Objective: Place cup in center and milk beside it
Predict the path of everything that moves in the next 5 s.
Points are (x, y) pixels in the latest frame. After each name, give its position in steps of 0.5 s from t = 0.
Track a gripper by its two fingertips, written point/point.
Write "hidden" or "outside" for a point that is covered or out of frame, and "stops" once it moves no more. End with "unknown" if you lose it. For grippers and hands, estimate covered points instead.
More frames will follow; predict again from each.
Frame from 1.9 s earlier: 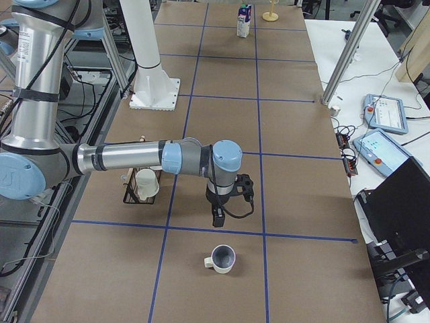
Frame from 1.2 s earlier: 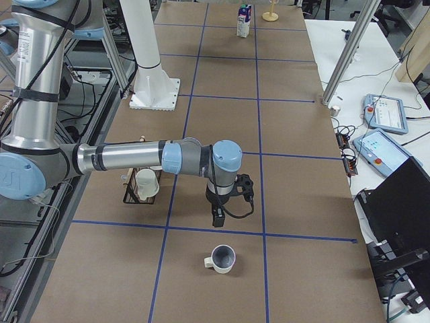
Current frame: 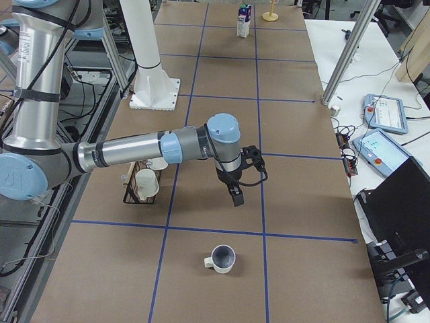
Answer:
white mug with dark interior: (222, 259) (222, 259) (222, 259) (222, 259) (222, 259) (223, 261) (226, 263) (237, 234) (253, 191) (269, 147) (262, 110)
robot's right gripper: (229, 184)/(238, 204) (230, 190)/(235, 211) (227, 209)/(230, 232) (218, 221)/(218, 241) (219, 234)/(222, 247) (223, 242)/(226, 252) (224, 248)/(225, 250) (231, 238)/(231, 239) (252, 197)/(252, 198) (267, 132)/(268, 132) (262, 97)/(262, 97)

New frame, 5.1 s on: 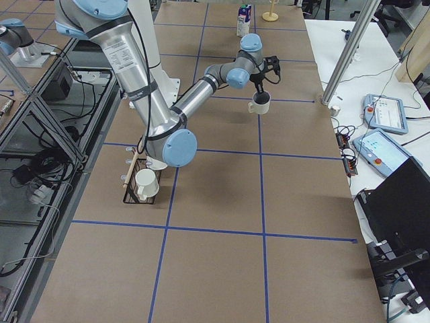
white mug with dark interior: (261, 103) (244, 95) (229, 88) stops
robot's right gripper: (260, 94)/(260, 94) (241, 84)/(241, 84) (230, 79)/(230, 80) (228, 79)/(228, 80) (229, 82)/(229, 82) (229, 83)/(229, 84) (233, 70)/(233, 78) (255, 66)/(256, 77) (275, 100)/(281, 114) (262, 144)/(269, 162) (225, 189)/(227, 212)

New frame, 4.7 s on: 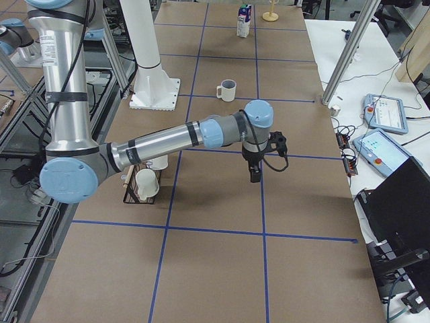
robot's left gripper: outside outside outside outside outside/(246, 4) (249, 5)/(244, 10) (247, 10)/(243, 15) (247, 11)/(242, 15) (246, 13)/(241, 18) stops
robot's right gripper: (248, 161)/(253, 181) (219, 198)/(220, 220) (237, 200)/(238, 222) (246, 201)/(247, 223) stops

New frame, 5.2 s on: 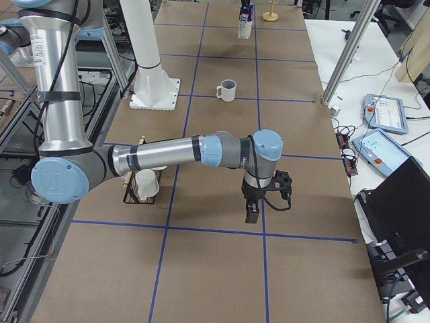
blue and white milk carton: (245, 22) (245, 35) (239, 50) (233, 65) (229, 73) stops
robot's left gripper: (247, 13)/(245, 15) (246, 25)/(245, 27) (241, 43)/(241, 46) (232, 60)/(232, 63) (230, 64)/(230, 68) (229, 56)/(230, 63) (239, 36)/(238, 43) (251, 13)/(246, 20) outside/(244, 3) outside outside

